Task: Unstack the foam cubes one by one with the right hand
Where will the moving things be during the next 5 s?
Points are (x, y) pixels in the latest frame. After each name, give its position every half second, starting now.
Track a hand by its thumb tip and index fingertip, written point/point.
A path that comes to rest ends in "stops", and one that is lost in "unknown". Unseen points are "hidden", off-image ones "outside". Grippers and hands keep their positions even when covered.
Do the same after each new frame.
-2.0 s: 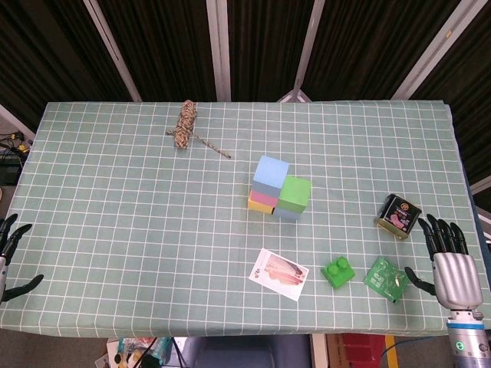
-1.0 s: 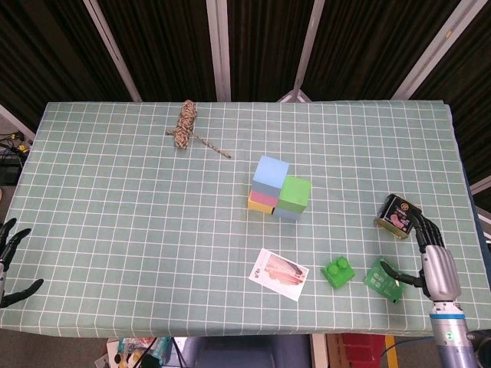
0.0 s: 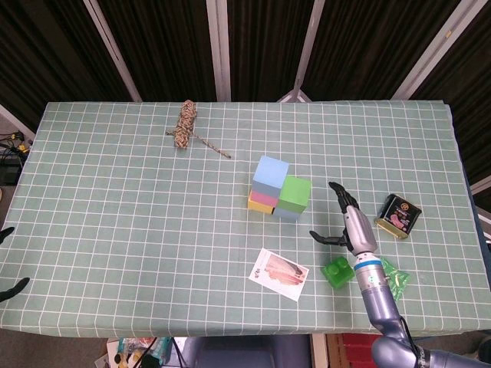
green foam cube: (294, 194) (294, 194) (292, 191) (295, 188) (295, 186) (302, 183) (322, 173) (349, 160) (351, 164) (355, 165) (355, 166)
right robot hand: (311, 232)/(329, 182) (288, 222)/(307, 173) (278, 212)/(294, 171) (280, 205)/(297, 168) (282, 204)/(297, 168) (289, 197)/(304, 165) (310, 183)/(326, 155) (336, 169)/(355, 142) (340, 174)/(363, 138) (344, 186)/(364, 145) (327, 220)/(342, 174)

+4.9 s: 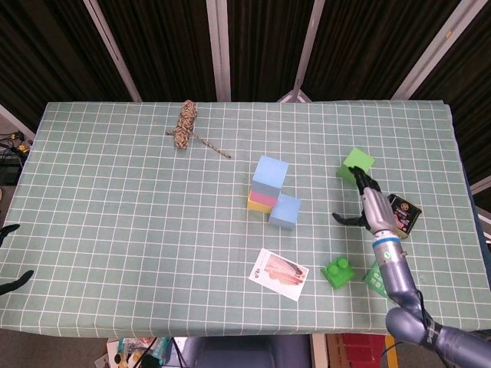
blue foam cube: (285, 211) (285, 211) (285, 211) (286, 210) (296, 206) (325, 208) (334, 215) stops
left robot hand: (33, 271)/(19, 225) (29, 271)/(14, 225) (29, 270)/(14, 224) (28, 269)/(13, 223) (29, 268)/(13, 222) (29, 270)/(14, 224) (29, 270)/(13, 224) (28, 270)/(12, 224) (28, 269)/(11, 223) (25, 268)/(7, 222) (22, 267)/(2, 222)
right robot hand: (333, 214)/(349, 168) (302, 244)/(314, 197) (286, 232)/(297, 186) (277, 221)/(287, 180) (284, 213)/(296, 177) (313, 213)/(325, 177) (319, 224)/(329, 181) (305, 210)/(319, 160) (286, 197)/(300, 147) (264, 198)/(277, 147) (260, 191)/(275, 145)

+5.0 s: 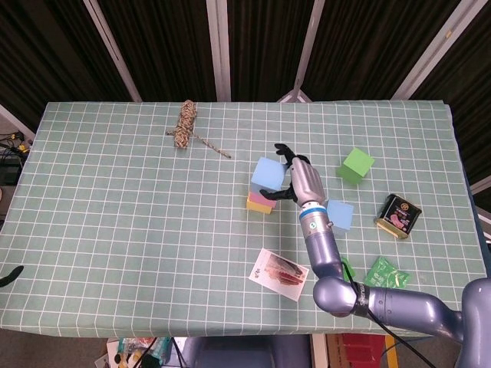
blue foam cube: (268, 177) (274, 169) (307, 179) (308, 227) (284, 247) (275, 254) stops
right robot hand: (260, 191)/(275, 145) (264, 182)/(280, 140) (295, 194)/(312, 151) (298, 243)/(309, 199) (278, 263)/(284, 220) (271, 271)/(273, 227) (276, 268)/(279, 215) (286, 225)/(302, 172) (270, 209)/(286, 159) (255, 207)/(269, 159) (254, 205)/(267, 159)

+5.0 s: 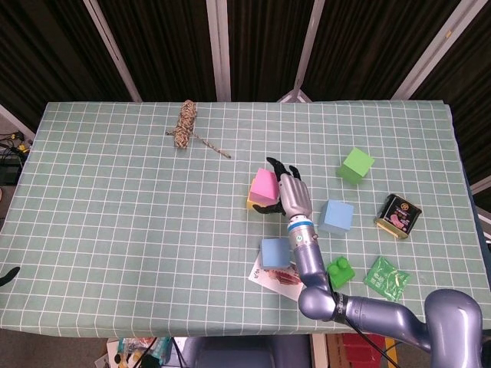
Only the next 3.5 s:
pink foam cube: (265, 188) (272, 183) (277, 165) (280, 154) (283, 159) stops
left robot hand: (19, 268)/(0, 222) (20, 266)/(0, 221) (25, 264)/(5, 219) (26, 262)/(5, 217) (22, 262)/(1, 217) (22, 262)/(0, 218) (32, 265)/(15, 220) (41, 268)/(29, 222)
right robot hand: (254, 205)/(267, 159) (261, 196)/(272, 160) (266, 177)/(279, 142) (270, 166)/(282, 134) (268, 167)/(279, 134) (264, 167)/(275, 131) (303, 197)/(314, 154) (344, 227)/(354, 180)

